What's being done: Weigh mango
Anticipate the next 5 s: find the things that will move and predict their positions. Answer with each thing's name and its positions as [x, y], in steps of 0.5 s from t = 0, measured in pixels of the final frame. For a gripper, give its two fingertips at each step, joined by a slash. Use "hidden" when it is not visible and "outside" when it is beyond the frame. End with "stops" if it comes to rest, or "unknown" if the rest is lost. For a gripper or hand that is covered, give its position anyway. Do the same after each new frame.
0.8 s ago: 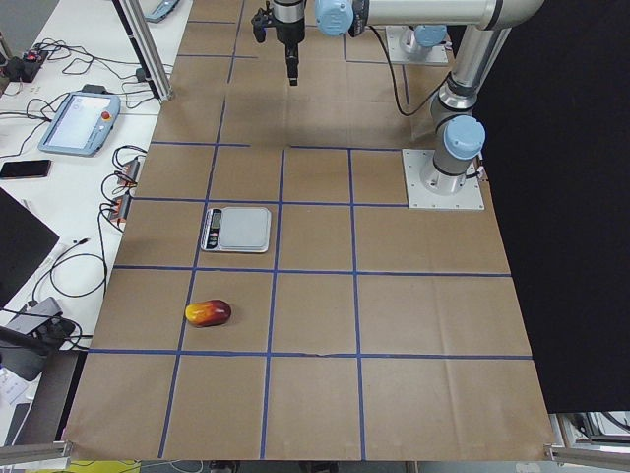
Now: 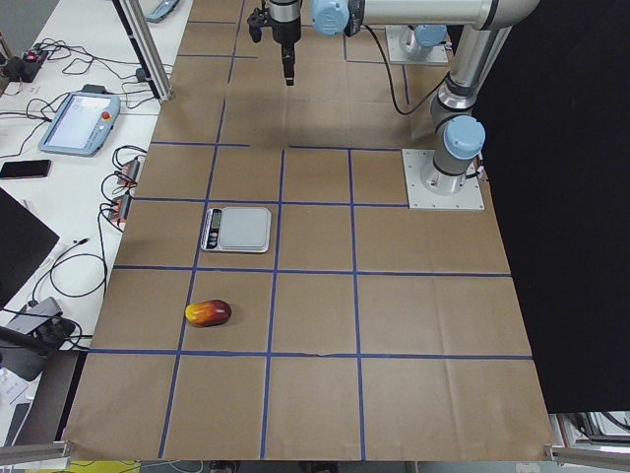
red and yellow mango: [209, 312] [209, 312] [209, 312] [209, 312] [209, 312] [209, 312] [208, 312] [208, 312] [206, 310] [210, 268] [214, 224]
black robot gripper: [289, 85]/[290, 77] [281, 106]/[281, 96] [244, 184]/[245, 170] [212, 256]/[214, 239] [207, 289]/[210, 270] [203, 321]/[206, 301] [204, 323]/[206, 303] [205, 325]/[207, 305] [205, 325]/[207, 306] [209, 282]/[211, 263] [213, 237]/[215, 219]

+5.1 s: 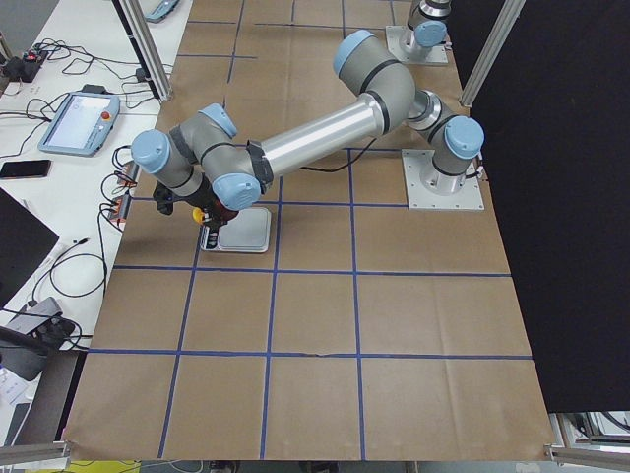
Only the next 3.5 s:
red and yellow mango: [216, 213] [226, 220] [235, 227] stops
black robot gripper: [214, 226]/[216, 208] [225, 232]/[226, 215] [235, 237]/[236, 222] [232, 235]/[234, 218] [244, 181]/[246, 167] [256, 125]/[257, 114] [272, 88]/[273, 80] [285, 79]/[285, 71]

